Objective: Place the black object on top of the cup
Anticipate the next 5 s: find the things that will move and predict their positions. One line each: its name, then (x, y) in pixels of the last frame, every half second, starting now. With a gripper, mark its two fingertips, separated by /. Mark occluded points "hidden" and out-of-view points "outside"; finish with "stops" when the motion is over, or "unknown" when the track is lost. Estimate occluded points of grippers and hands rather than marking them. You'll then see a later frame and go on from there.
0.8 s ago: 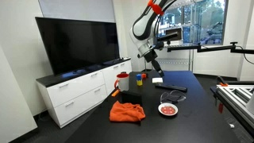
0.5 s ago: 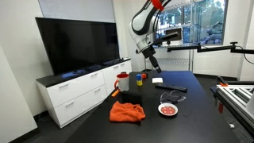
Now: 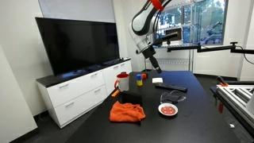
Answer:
black rectangular block: (131, 98) (131, 98) (131, 98) (131, 98) (131, 98) (131, 98) (131, 98) (131, 98) (131, 96) (129, 80) (128, 69)
gripper: (160, 71)/(161, 73) (160, 73)/(160, 75) (153, 72)/(151, 73) (139, 80)/(135, 82) (136, 84)/(132, 87) (135, 88)/(132, 91) (134, 90)/(131, 94) (134, 93)/(132, 96) (134, 94)/(133, 96) (131, 78)/(131, 79) (131, 64)/(130, 64)

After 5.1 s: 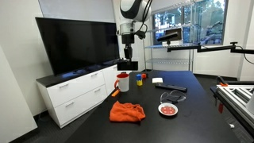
black rectangular block: (127, 66) (125, 67) (122, 69) (123, 70) (123, 71) stops
gripper: (130, 64)/(129, 65) (126, 69)/(125, 70) (124, 68)/(123, 69) (125, 68)/(123, 69) (125, 69)/(124, 70) (126, 67)/(123, 70) (127, 65)/(122, 68) (130, 55)/(126, 57) (139, 55)/(138, 56) (145, 60)/(145, 61) (145, 64)/(145, 67)

